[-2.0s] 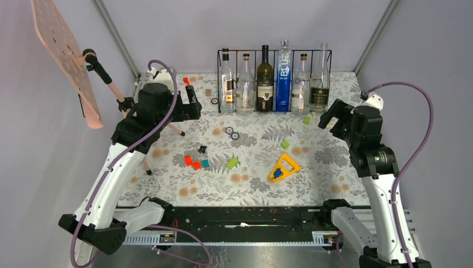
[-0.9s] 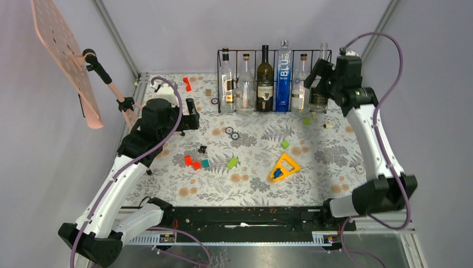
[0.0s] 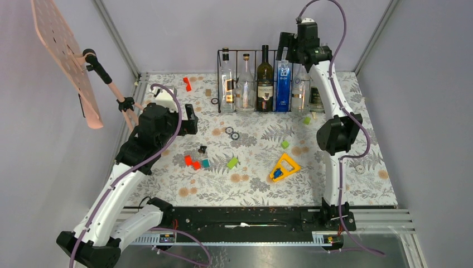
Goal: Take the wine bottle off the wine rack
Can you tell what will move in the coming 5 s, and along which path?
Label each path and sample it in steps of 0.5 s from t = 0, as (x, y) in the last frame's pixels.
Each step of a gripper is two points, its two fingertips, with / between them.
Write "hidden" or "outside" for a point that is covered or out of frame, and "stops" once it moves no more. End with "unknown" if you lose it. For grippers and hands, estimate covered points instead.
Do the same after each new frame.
blue square glass bottle: (284, 79) (284, 79) (285, 78) (282, 78) (284, 84) (290, 93) (323, 103) (357, 109) (358, 100) (343, 101) (277, 124)
robot's left gripper: (173, 116)/(197, 117) (170, 117)/(195, 118) (168, 120)/(193, 121) (163, 121)/(188, 121) (165, 121)/(189, 121) (173, 118)/(196, 119) (174, 115)/(197, 113) (177, 116)/(199, 116) (178, 117)/(200, 117) (186, 118)/(208, 121) (190, 118)/(211, 123)
robot's right gripper: (278, 56)/(297, 58) (274, 62)/(292, 63) (279, 60)/(293, 61) (276, 59)/(289, 59) (278, 65)/(291, 64) (285, 76)/(300, 75) (321, 87)/(338, 87) (362, 87)/(378, 92) (363, 79)/(380, 84) (346, 77)/(363, 80) (270, 106)/(283, 99)

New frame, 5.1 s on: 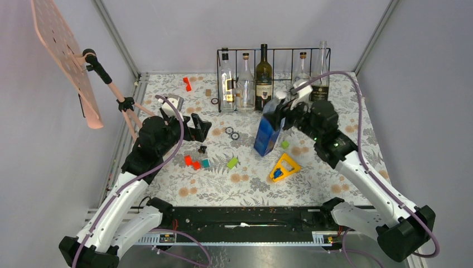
blue square glass bottle: (270, 127) (254, 149) (256, 150) (256, 150) (256, 150) (256, 150) (256, 150) (256, 149) (237, 133) (207, 112) (192, 96)
robot's left gripper: (190, 117)/(211, 123) (197, 120)/(216, 128) (203, 122)/(220, 131) (220, 133)/(235, 149) (239, 139)/(255, 155) (244, 136)/(262, 150) (251, 133)/(271, 147) (256, 131)/(270, 140) (241, 118)/(255, 125) (197, 92)/(212, 93) (180, 79)/(195, 78)
robot's right gripper: (264, 113)/(276, 106) (245, 142)/(254, 131) (247, 141)/(261, 123) (257, 124)/(274, 107) (266, 118)/(289, 110) (272, 122)/(295, 115) (275, 123)/(298, 117) (280, 124)/(301, 118) (283, 126)/(304, 120) (283, 129)/(304, 123) (282, 133)/(303, 127)

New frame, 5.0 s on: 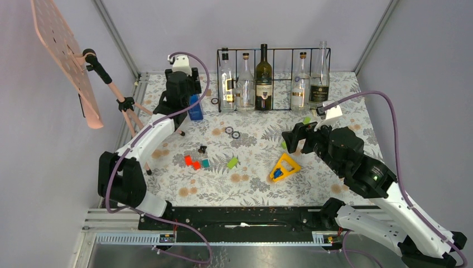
blue square glass bottle: (191, 96) (197, 90) (200, 87) (198, 86) (204, 84) stops
robot's left gripper: (181, 80)/(195, 79) (186, 75)/(200, 73) (190, 72)/(203, 71) (189, 69)/(202, 68) (197, 66)/(210, 66) (198, 66)/(215, 66) (193, 64)/(215, 62) (187, 84)/(209, 82) (185, 114)/(207, 114) (185, 119)/(207, 119) (185, 119)/(207, 120)
robot's right gripper: (282, 132)/(303, 126) (283, 137)/(303, 131) (283, 139)/(303, 133) (282, 141)/(302, 135) (281, 143)/(302, 137) (281, 144)/(302, 138) (281, 144)/(301, 138) (281, 126)/(303, 123) (298, 92)/(320, 94) (300, 65)/(316, 66) (297, 61)/(311, 62)

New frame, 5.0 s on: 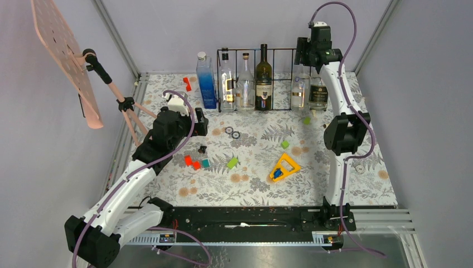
clear round bottle with black cap: (300, 85) (300, 85) (300, 85) (300, 86) (301, 90) (305, 100) (301, 111) (273, 125) (256, 145) stops
robot's left gripper: (185, 119)/(207, 120) (185, 119)/(207, 120) (186, 119)/(208, 120) (187, 119)/(209, 121) (188, 120)/(209, 121) (189, 120)/(210, 122) (190, 120)/(211, 123) (191, 121)/(212, 123) (193, 121)/(213, 123) (196, 121)/(216, 124) (207, 120)/(226, 131)
robot's right gripper: (297, 60)/(311, 61) (297, 64)/(309, 64) (298, 57)/(310, 59) (298, 57)/(304, 58) (300, 59)/(307, 59) (307, 76)/(314, 76) (304, 83)/(312, 82) (269, 99)/(276, 96) (249, 124)/(255, 120) (245, 128)/(260, 114) (244, 110)/(261, 98)

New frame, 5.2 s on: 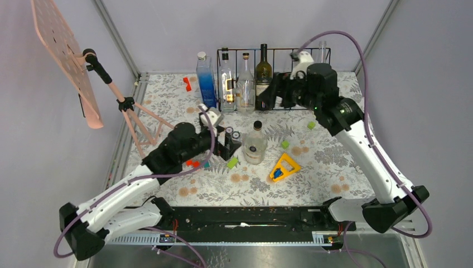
clear round bottle with black cap: (255, 145) (255, 145) (255, 145) (255, 144) (250, 142) (218, 127) (197, 111) (191, 102) (189, 95) (192, 91) (193, 91)
robot's left gripper: (224, 128)/(241, 143) (244, 127)/(260, 141) (252, 118)/(265, 129) (258, 119)/(265, 125) (253, 119)/(258, 123) (209, 98)/(215, 99) (187, 89)/(194, 88) (180, 82)/(186, 80) (177, 73)/(183, 71) (180, 69)/(187, 67) (181, 66)/(192, 63)
robot's right gripper: (259, 96)/(277, 93) (288, 127)/(302, 132) (290, 133)/(302, 136) (290, 135)/(302, 138) stops

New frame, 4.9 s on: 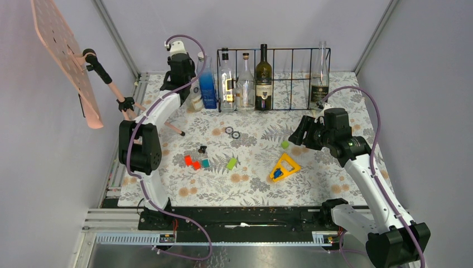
robot's left gripper: (182, 68)/(188, 66) (179, 61)/(194, 56) (173, 53)/(189, 48) (162, 49)/(179, 43) (179, 95)/(195, 91) (194, 110)/(209, 109) stops
robot's right gripper: (289, 138)/(301, 141) (289, 139)/(301, 142) (289, 139)/(301, 142) (291, 131)/(305, 135) (302, 85)/(317, 90) (318, 55)/(333, 59) (314, 59)/(326, 59) (317, 55)/(328, 56) (316, 54)/(325, 54) (317, 53)/(324, 53) (322, 57)/(330, 57)

